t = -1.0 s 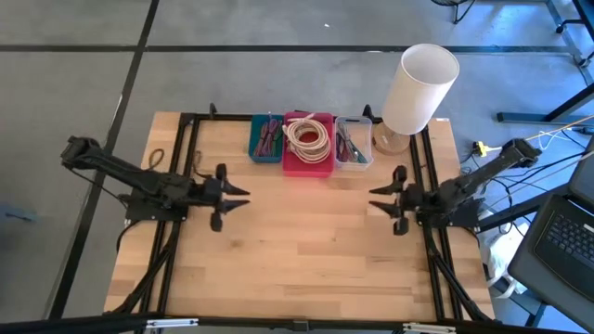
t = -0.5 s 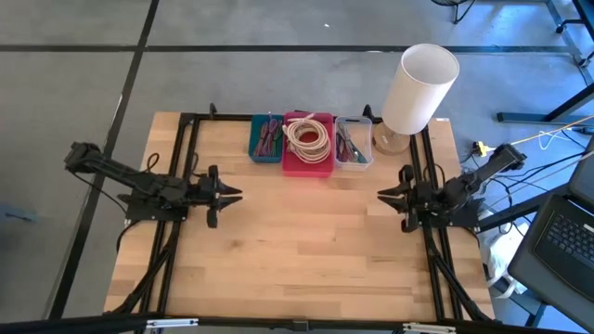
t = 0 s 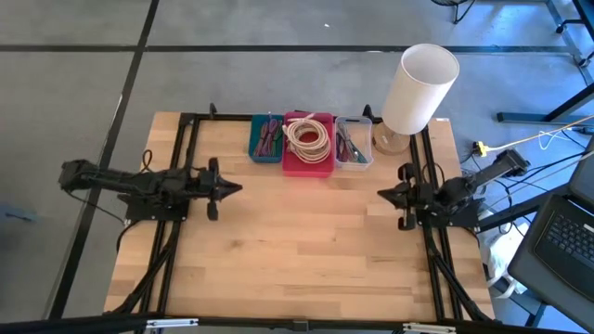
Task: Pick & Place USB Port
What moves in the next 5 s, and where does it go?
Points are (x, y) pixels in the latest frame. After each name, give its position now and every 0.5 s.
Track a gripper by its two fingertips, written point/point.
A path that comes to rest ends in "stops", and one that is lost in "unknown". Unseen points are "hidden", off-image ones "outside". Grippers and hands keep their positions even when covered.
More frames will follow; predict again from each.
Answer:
robot's left gripper: (243, 188)/(243, 188) (243, 181)/(243, 181) (242, 177)/(242, 177) (242, 177)/(242, 177) (236, 174)/(236, 174) (232, 175)/(232, 176) (234, 182)/(234, 182) (235, 183)/(235, 183) (235, 188)/(235, 188) stops
robot's right gripper: (378, 192)/(378, 192) (372, 197)/(372, 197) (369, 200)/(369, 199) (369, 198)/(369, 197) (370, 197)/(370, 195) (375, 193)/(375, 191) (375, 193)/(375, 191) (375, 183)/(375, 181) (377, 164)/(378, 162) stops

